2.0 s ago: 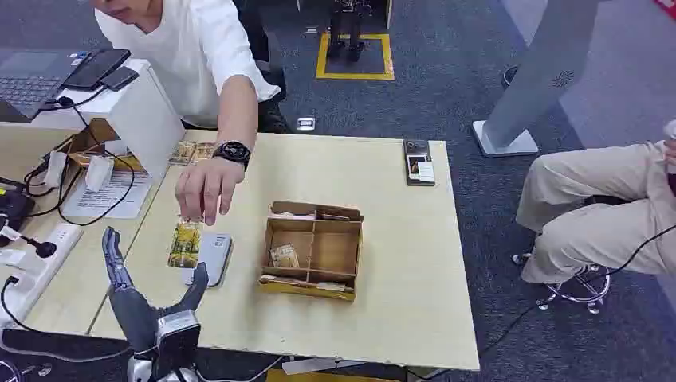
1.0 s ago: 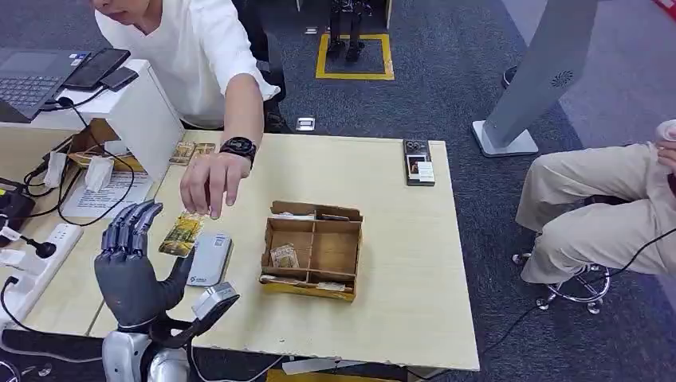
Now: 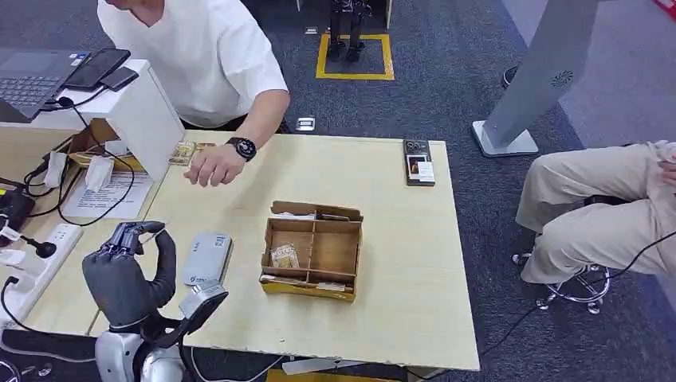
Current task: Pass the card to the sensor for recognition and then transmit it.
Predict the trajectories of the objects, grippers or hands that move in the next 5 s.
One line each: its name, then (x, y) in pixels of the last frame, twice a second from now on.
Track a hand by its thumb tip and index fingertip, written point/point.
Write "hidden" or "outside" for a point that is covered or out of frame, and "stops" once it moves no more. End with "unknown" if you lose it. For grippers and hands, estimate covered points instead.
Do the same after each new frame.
yellow picture card: (152, 236) (122, 240) (108, 247) (118, 251) (138, 254) (160, 257) (174, 262) (178, 267) (178, 267) (175, 264) (181, 267)
white handheld controller: (671, 154) (669, 177) (661, 185) (649, 186) (640, 191) (633, 198) (626, 204) (615, 198) (599, 193) (591, 191) (582, 192)
robot hand: (162, 233)/(164, 225) (137, 235)/(138, 227) (121, 241)/(121, 233) (130, 245)/(131, 237) (145, 252)/(146, 244) (161, 260)/(162, 252) (173, 267)/(174, 260) (177, 272)/(178, 264) (178, 272)/(179, 265) (177, 269)/(177, 261) (182, 271)/(182, 263)
human hand with watch on the right: (187, 175)/(193, 184) (193, 139)/(192, 164) (193, 139)/(189, 162) (194, 140)/(191, 162) (195, 140)/(192, 159) (196, 140)/(194, 156) (198, 140)/(194, 153) (198, 139)/(194, 150) (199, 140)/(196, 151) (199, 143)/(199, 156) (198, 155)/(202, 170)
human hand on the left: outside (92, 28)/(87, 41) (88, 52)/(85, 69) (106, 34)/(100, 41) (99, 31)/(90, 38) (85, 35)/(73, 45) (58, 44)/(43, 56) (40, 43)/(21, 51) (23, 43)/(2, 47) (23, 45)/(1, 53) (23, 46)/(1, 55)
operator's hand: (672, 161)/(660, 165) (673, 180)/(662, 186) (665, 184)/(650, 191) (654, 184)/(636, 190) (647, 189)/(628, 196) (641, 195)/(621, 203) (635, 202)/(615, 209) (623, 195)/(602, 202) (606, 189)/(584, 197) (598, 188)/(576, 195) (590, 187)/(568, 197)

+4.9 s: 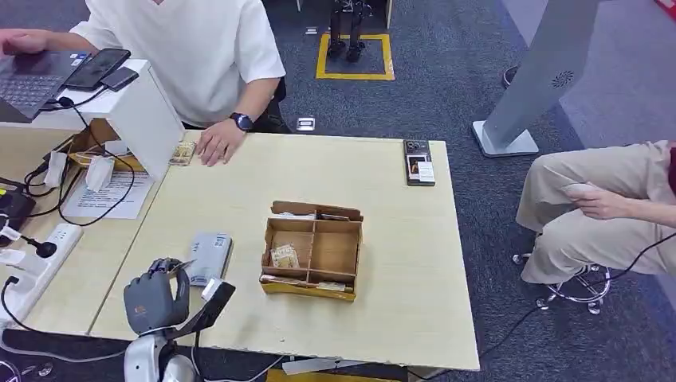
yellow picture card: (180, 267) (185, 268) (191, 271) (196, 273) (196, 272) (193, 265) (190, 252) (188, 238) (183, 227) (202, 207) (226, 184)
grey card reader: (208, 259) (216, 263) (224, 266) (230, 267) (228, 267) (219, 267) (213, 266) stops
white handheld controller: (582, 192) (581, 194) (580, 196) (580, 196) (587, 187) (603, 168) (612, 156) (607, 144) (599, 127) (619, 124) (645, 125)
robot hand: (181, 271)/(181, 263) (187, 273)/(185, 264) (193, 275)/(191, 267) (198, 278)/(196, 269) (199, 276)/(197, 268) (196, 269)/(195, 261) (192, 256)/(191, 248) (189, 244)/(184, 235) (187, 232)/(175, 222) (194, 225)/(164, 210) (202, 219)/(153, 197)
human hand with watch on the right: (199, 148)/(202, 161) (195, 186)/(201, 204) (194, 211)/(203, 230) (201, 219)/(213, 235) (205, 227)/(218, 243) (200, 225)/(208, 243) (197, 212)/(206, 228) (193, 199)/(207, 212) (177, 202)/(196, 216) (195, 188)/(210, 200) (222, 169)/(231, 180)
operator's hand: (590, 187)/(568, 196) (590, 189)/(568, 198) (589, 191)/(567, 199) (589, 192)/(567, 199) (595, 184)/(574, 191) (610, 167)/(590, 172) (618, 153)/(598, 158) (617, 140)/(593, 146) (613, 119)/(586, 130) (630, 117)/(607, 128) (651, 120)/(635, 129)

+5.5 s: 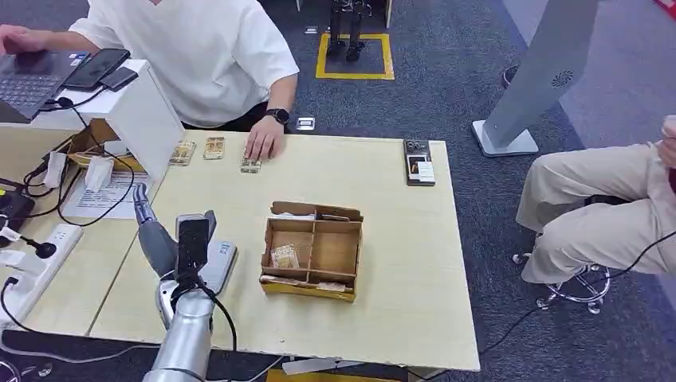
robot hand: (210, 212)/(142, 185) (213, 231)/(136, 199) (225, 244)/(143, 205) (261, 267)/(184, 210) (302, 291)/(256, 231) (344, 317)/(336, 256) (341, 311)/(342, 254) (338, 306)/(348, 252) (337, 304)/(354, 253) (330, 303)/(353, 254) (323, 311)/(349, 261)
human hand with watch on the right: (248, 151)/(252, 160) (211, 126)/(209, 142) (209, 133)/(208, 149) stops
human hand on the left: (23, 45)/(2, 53) (23, 45)/(3, 53) (23, 45)/(4, 54) (67, 58)/(61, 76) (49, 54)/(40, 66) (15, 46)/(0, 47) stops

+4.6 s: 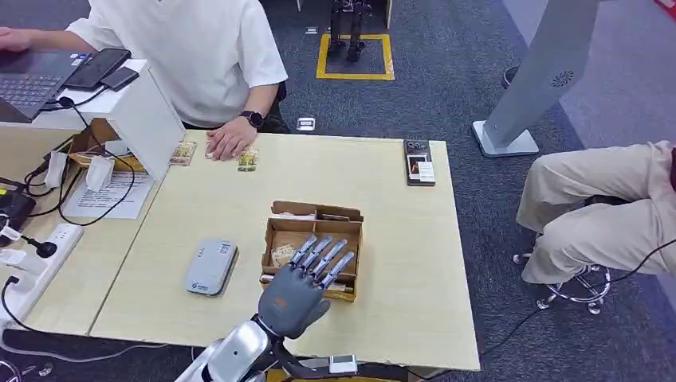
divided cardboard box: (312, 251) (312, 251) (312, 251) (311, 253) (310, 261) (308, 266) stops
beige picture card: (331, 287) (331, 287) (331, 287) (329, 288) (325, 293) (328, 299) (328, 302) (299, 313) hidden hidden hidden
tan picture card: hidden (283, 280) (283, 280) (282, 281) (278, 288) (277, 293) hidden (277, 293) (277, 293) (277, 297) (277, 301)
cream patterned card: (284, 257) (284, 257) (284, 257) (284, 259) (282, 266) (280, 271) (280, 271) (280, 271) (280, 271) (280, 274) (279, 277)
robot hand: (328, 303)/(353, 254) (322, 313)/(348, 263) (322, 312)/(342, 268) (323, 302)/(332, 283) (321, 293)/(326, 284) (326, 297)/(332, 289) (319, 286)/(329, 281) (293, 274)/(306, 268) (248, 244)/(260, 239) (238, 238)/(220, 218) (239, 240)/(182, 200)
human hand with watch on the right: (208, 134)/(207, 154) (208, 134)/(207, 154) (208, 134)/(207, 154) (208, 134)/(207, 154) (208, 134)/(207, 154) (208, 134)/(207, 154) (208, 134)/(207, 154) (208, 126)/(211, 142) (233, 135)/(233, 146) (244, 167)/(247, 173) (250, 203)/(258, 205)
operator's hand: outside outside outside (674, 130)/(668, 139) (674, 131)/(669, 139) outside outside (674, 104)/(668, 116) (674, 103)/(667, 114) outside outside

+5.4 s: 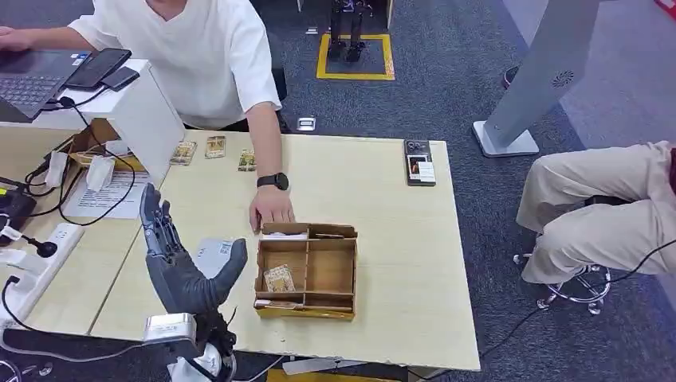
divided cardboard box: (306, 271) (306, 271) (306, 271) (307, 271) (311, 273) (323, 276) (330, 276) stops
cream patterned card: (279, 280) (279, 280) (279, 280) (279, 280) (283, 281) (295, 281) (301, 281) stops
robot hand: (240, 241)/(151, 186) (289, 289)/(221, 232) (314, 311)/(300, 260) (319, 312)/(323, 264) (321, 320)/(336, 271) (315, 321)/(331, 270) (301, 311)/(314, 260) (308, 320)/(327, 273) (314, 324)/(328, 274) (315, 324)/(330, 275) (317, 320)/(331, 285)
human hand with watch on the right: (255, 231)/(267, 231) (255, 232)/(267, 231) (247, 231)/(262, 233) (248, 232)/(262, 233) (251, 234)/(267, 236) (256, 239)/(280, 242) (260, 241)/(285, 242) (260, 242)/(285, 242) (262, 243)/(286, 242) stops

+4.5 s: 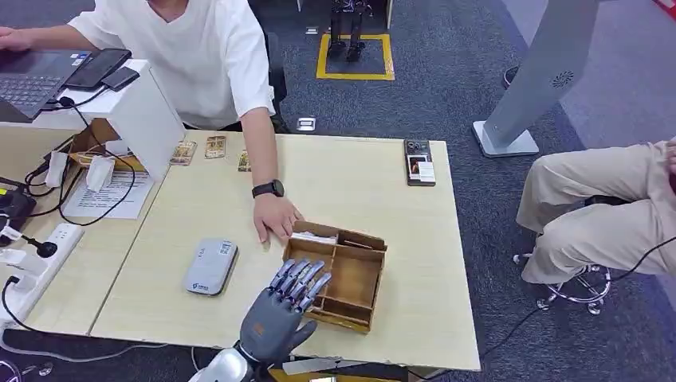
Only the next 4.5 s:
tan picture card: hidden hidden hidden hidden (304, 308) (303, 309) hidden (245, 271) (222, 249) (212, 223)
white handheld controller: hidden hidden (666, 147) (665, 146) (666, 143) (670, 138) hidden (669, 112) (642, 111) (614, 119)
robot hand: (315, 324)/(330, 275) (317, 320)/(331, 285) (314, 323)/(332, 278) (313, 322)/(326, 287) (310, 317)/(319, 298) (309, 314)/(315, 303) (309, 304)/(315, 293) (270, 276)/(274, 265) (225, 249)/(226, 239) (213, 222)/(214, 212)
human hand with watch on the right: (263, 242)/(287, 242) (266, 243)/(289, 243) (270, 244)/(293, 243) (270, 245)/(293, 243) (268, 246)/(291, 244) (265, 248)/(290, 248) (262, 235)/(290, 245) (268, 207)/(284, 228) (234, 191)/(248, 214) (208, 194)/(224, 215)
operator's hand: (674, 141)/(668, 149) (672, 139)/(658, 146) (668, 142)/(653, 149) (666, 142)/(652, 149) (668, 140)/(653, 147) (671, 136)/(658, 142) (674, 144)/(668, 151) (672, 119)/(661, 129) (649, 111)/(625, 114) (627, 114)/(597, 122)

